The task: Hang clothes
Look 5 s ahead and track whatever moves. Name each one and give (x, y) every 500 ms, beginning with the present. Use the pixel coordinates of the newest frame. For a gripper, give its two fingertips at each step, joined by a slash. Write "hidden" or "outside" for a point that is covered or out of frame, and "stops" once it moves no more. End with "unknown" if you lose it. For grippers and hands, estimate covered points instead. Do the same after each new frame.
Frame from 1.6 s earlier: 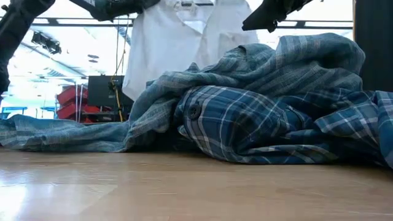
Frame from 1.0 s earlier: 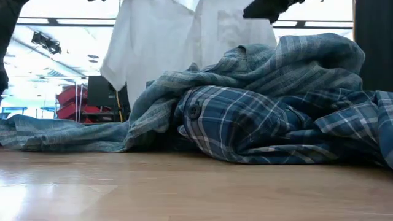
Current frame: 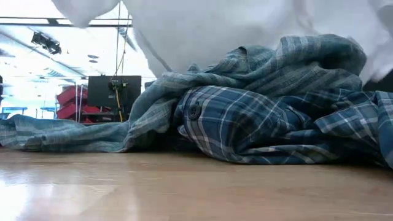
white shirt: (239, 28) (229, 40) (219, 52) (209, 64) (209, 61) (210, 63) (218, 71) (224, 68) (226, 68) (227, 69) (230, 69)
black hanger: hidden hidden hidden (233, 23) (239, 14) (243, 15) (270, 21) (267, 15) (264, 17) (261, 18) (259, 16)
left gripper: outside outside outside (200, 20)/(196, 18) (205, 11)/(201, 9) (199, 26)/(195, 23) outside (238, 15)/(225, 22) (228, 29)/(215, 37) (219, 44)/(206, 53) (208, 44)/(202, 44)
right gripper: outside outside outside (274, 28)/(279, 27) (266, 37)/(274, 10) (266, 29)/(275, 6) (269, 37)/(275, 14) (263, 32)/(276, 5) (261, 33)/(274, 7) (259, 35)/(272, 9) (264, 28)/(279, 5)

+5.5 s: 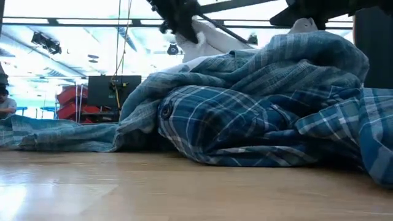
white shirt: (233, 69) (228, 66) (223, 63) (219, 68) (218, 72) (218, 72) (219, 72) (220, 74) (221, 76) stops
black hanger: (258, 14) (257, 14) (255, 15) (247, 17) (241, 18) (236, 21) (211, 21) (177, 20) (146, 20) (103, 64) (87, 112)
left gripper: (198, 43)/(199, 35) (200, 29)/(203, 22) (202, 14)/(206, 10) (214, 8)/(214, 3) (227, 22)/(224, 14) (225, 34)/(223, 27) (202, 32)/(201, 25) (170, 28)/(171, 21) (139, 30)/(144, 24) (110, 75)/(116, 71) (77, 116)/(92, 112)
right gripper: (270, 21)/(286, 1) (267, 25)/(286, 5) (264, 30)/(287, 8) (259, 32)/(287, 8) (255, 32)/(287, 7) (255, 33)/(285, 10) (256, 40)/(277, 23) (257, 46)/(269, 36) (256, 48)/(268, 38) (254, 43)/(262, 37) (254, 41)/(261, 37)

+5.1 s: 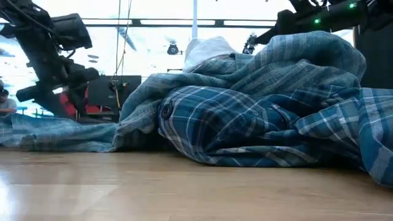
black hanger: (86, 122) (90, 120) (93, 118) (97, 116) (104, 93) (144, 39) (169, 3) (184, 1) (200, 5) (200, 6) (194, 5)
left gripper: (71, 123)/(87, 119) (73, 124)/(87, 121) (76, 125)/(87, 122) (81, 125)/(89, 122) (99, 106)/(105, 104) (131, 49)/(135, 46) (149, 8)/(153, 6) (161, 11)/(164, 7) (172, 18)/(177, 14) (168, 20)/(173, 11) (140, 21)/(140, 14)
right gripper: (254, 41)/(261, 37) (254, 41)/(261, 37) (254, 41)/(261, 37) (254, 41)/(261, 37) (254, 42)/(261, 37) (254, 40)/(261, 36) (253, 35)/(259, 32) (253, 33)/(259, 31) (252, 33)/(259, 31) (253, 34)/(259, 31) (253, 36)/(259, 33)

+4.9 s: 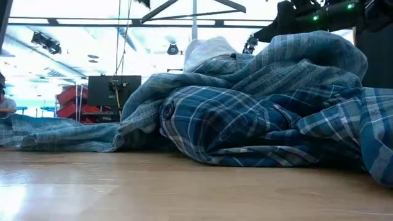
black hanger: hidden hidden hidden hidden hidden hidden (135, 63) (160, 25) (180, 1) (192, 3) (200, 6)
left gripper: (150, 9)/(147, 1) (103, 70)/(110, 67) (57, 120)/(80, 118) (52, 129)/(77, 128) (64, 134)/(71, 134) (100, 105)/(106, 103) (139, 66)/(146, 63) (156, 28)/(161, 24) (171, 6)/(176, 3) (181, 11)/(186, 7) (184, 15)/(190, 11)

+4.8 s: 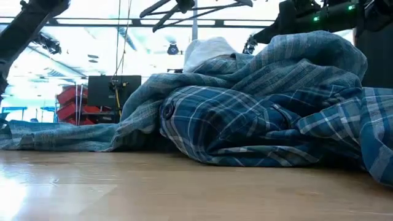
white shirt: (221, 77) (221, 77) (221, 77) (230, 80) (277, 94) (328, 89) (327, 89) (326, 89) (341, 84) (350, 81) (347, 80)
black hanger: (200, 7) (199, 5) (190, 3) (192, 2) stops
black hanger: hidden hidden hidden hidden hidden hidden hidden hidden (138, 101) (150, 74) (164, 41)
black hanger: hidden hidden hidden hidden hidden hidden hidden hidden (140, 108) (152, 81) (165, 47)
light blue striped shirt: (204, 95) (204, 95) (204, 95) (208, 97) (225, 106) (227, 118) (224, 117) (221, 116) (234, 118) (243, 120) (240, 119)
dark blue plaid shirt: (278, 128) (278, 128) (278, 128) (283, 129) (314, 130) (353, 126) (349, 126) (348, 126) (362, 124) (372, 123) (369, 122)
left gripper: (184, 14)/(189, 10) (174, 14)/(182, 9) (136, 9)/(150, 2) (147, 45)/(157, 19) (131, 88)/(140, 64) (120, 122)/(135, 115) (110, 129)/(129, 125) (105, 134)/(122, 132) (121, 118)/(128, 115) (138, 77)/(143, 72) (146, 43)/(151, 38)
right gripper: (252, 38)/(259, 34) (248, 36)/(255, 33) (222, 34)/(229, 34) (192, 58)/(198, 60) (247, 93)/(256, 90) (285, 95)/(293, 92) (284, 94)/(291, 91) (283, 94)/(290, 90) (292, 92)/(300, 89) (298, 92)/(305, 89) (295, 91)/(303, 88)

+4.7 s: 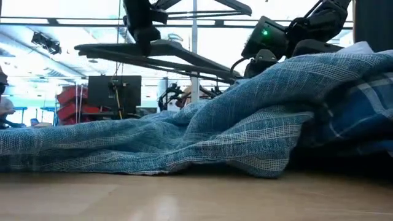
white shirt: (350, 81) (345, 80) (340, 79) (332, 79) (295, 81) (278, 82) (276, 82) stops
black hanger: (158, 56) (168, 31) (177, 9) (182, 3) (182, 4) (187, 5) (190, 7) stops
black hanger: (160, 63) (169, 37) (178, 14) (184, 7) (184, 6) (189, 7) (192, 10) stops
light blue striped shirt: (243, 120) (238, 119) (235, 118) (228, 116) (213, 111) (208, 109) stops
dark blue plaid shirt: (372, 123) (368, 122) (365, 122) (358, 122) (339, 126) (332, 127) stops
left gripper: (144, 56)/(149, 52) (147, 34)/(152, 29) (150, 15)/(155, 10) (152, 10)/(158, 5) (155, 10)/(161, 5) (162, 11)/(169, 6) (170, 13)/(177, 8) (174, 13)/(181, 8) stops
right gripper: (298, 92)/(305, 89) (293, 90)/(301, 87) (289, 88)/(297, 84) (283, 86)/(290, 83) (255, 82)/(262, 80) (239, 81)/(247, 79) (236, 81)/(248, 79) (235, 81)/(251, 79) outside outside (249, 2)/(255, 0)

